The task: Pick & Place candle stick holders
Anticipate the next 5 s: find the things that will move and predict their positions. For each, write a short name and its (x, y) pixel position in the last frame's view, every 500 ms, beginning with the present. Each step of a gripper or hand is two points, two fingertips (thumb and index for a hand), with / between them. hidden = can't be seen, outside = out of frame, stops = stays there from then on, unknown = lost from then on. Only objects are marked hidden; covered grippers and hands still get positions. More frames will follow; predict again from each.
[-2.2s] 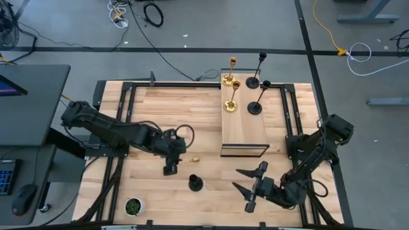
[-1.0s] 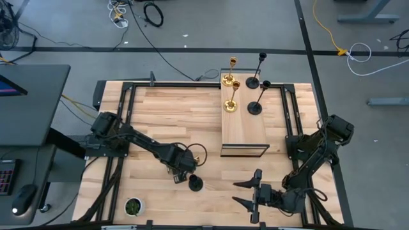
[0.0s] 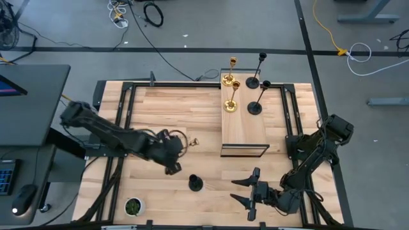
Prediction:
gold candlestick holder: (182, 150) (196, 160) (210, 168) (216, 164) (217, 162) (221, 155) (228, 144) (228, 128) (232, 127) stops
robot's left gripper: (181, 152)/(181, 152) (201, 160)/(201, 160) (215, 168)/(215, 168) (220, 166)/(220, 167) (220, 166)/(220, 166) (217, 158)/(217, 164) (205, 156)/(204, 166) stops
robot's right gripper: (230, 194)/(232, 182) (219, 180)/(221, 169) (214, 167)/(218, 156) (213, 163)/(216, 154) (213, 159)/(213, 159) (216, 157)/(216, 156) (226, 141)/(227, 141) (227, 123)/(228, 123) (230, 122)/(231, 122) (232, 124)/(232, 124) (231, 127)/(234, 124)

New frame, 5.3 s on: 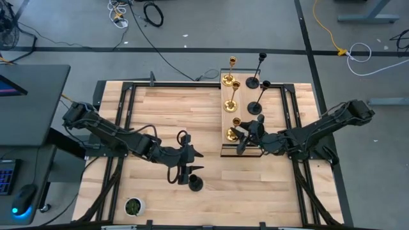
black candlestick holder: (196, 183) (196, 183) (196, 183) (196, 183) (196, 183) (195, 182) (194, 179) (205, 181) (217, 179) (219, 171) (218, 170)
robot's left gripper: (204, 157)/(204, 167) (204, 157)/(203, 167) (196, 157)/(196, 166) (188, 166)/(187, 175) (192, 173)/(192, 182) (198, 175)/(198, 183) (198, 178)/(198, 179) (204, 179)/(204, 180) (220, 179)/(220, 179) (222, 169)/(222, 169) (221, 168)/(221, 169)
robot's right gripper: (231, 127)/(234, 122) (236, 129)/(240, 123) (244, 141)/(246, 134) (248, 164)/(248, 156) (254, 181)/(252, 173) (253, 188)/(250, 179) (251, 186)/(249, 177) (246, 188)/(245, 179) (237, 182)/(236, 174) (224, 170)/(225, 162) (215, 173)/(216, 164)

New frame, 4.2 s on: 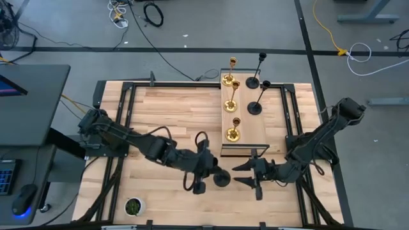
black candlestick holder: (219, 172) (218, 170) (218, 170) (217, 171) (217, 170) (223, 169) (242, 162) (258, 146) (269, 134) (271, 127) (268, 127)
robot's left gripper: (222, 172)/(222, 172) (221, 169)/(221, 169) (220, 168)/(220, 169) (220, 169)/(220, 169) (220, 167)/(220, 169) (219, 162)/(218, 172) (210, 157)/(210, 168) stops
robot's right gripper: (233, 178)/(233, 169) (221, 171)/(221, 162) (212, 176)/(213, 167) (212, 172)/(212, 171) (212, 172)/(212, 172) (215, 170)/(215, 170) (240, 160)/(241, 160) (262, 144)/(262, 144) (264, 131)/(264, 131) (270, 120)/(270, 119) (267, 123)/(267, 123)

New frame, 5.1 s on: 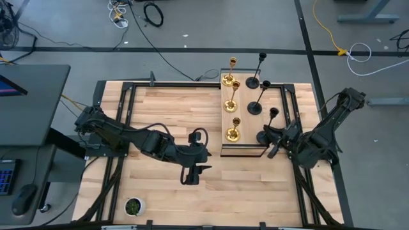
black candlestick holder: (267, 128) (259, 125) (260, 127) stops
robot's right gripper: (264, 126)/(264, 125) (255, 124)/(255, 124) (256, 127)/(256, 126) (255, 129)/(255, 128) (255, 129)/(255, 129) (255, 128)/(256, 126) (256, 128)/(257, 125) (256, 131)/(258, 126) (261, 134)/(265, 123) (270, 138)/(273, 128) (273, 147)/(273, 136)

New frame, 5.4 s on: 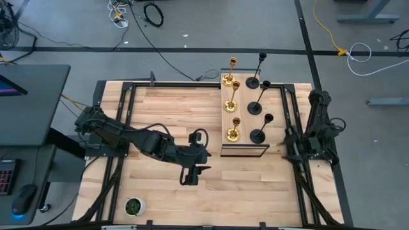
robot's left gripper: (211, 156)/(211, 166) (217, 149)/(217, 158) (207, 146)/(206, 154) (190, 148)/(189, 155) (183, 140)/(185, 147) (182, 144)/(183, 150) (182, 143)/(183, 149) (182, 141)/(183, 148) (178, 142)/(179, 148) stops
robot's right gripper: (280, 156)/(277, 145) (274, 152)/(272, 141) (274, 151)/(271, 142) (274, 151)/(271, 142) (273, 144)/(270, 136) (270, 113)/(273, 108) (276, 101)/(281, 98) (276, 101)/(281, 98) (261, 135)/(260, 126) (259, 143)/(257, 133) (258, 140)/(258, 131)

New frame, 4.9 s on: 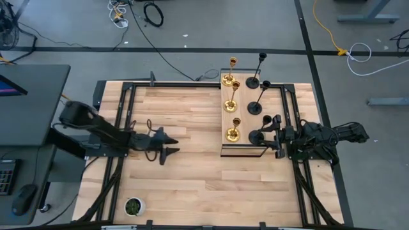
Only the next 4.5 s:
human hand: outside outside outside outside outside (3, 215)/(14, 199) (4, 209)/(17, 197) (1, 208)/(11, 212) (8, 206)/(24, 192) (8, 206)/(24, 193)
robot's left gripper: (179, 142)/(180, 149) (174, 138)/(172, 145) (157, 123)/(153, 130) (161, 133)/(160, 142) stops

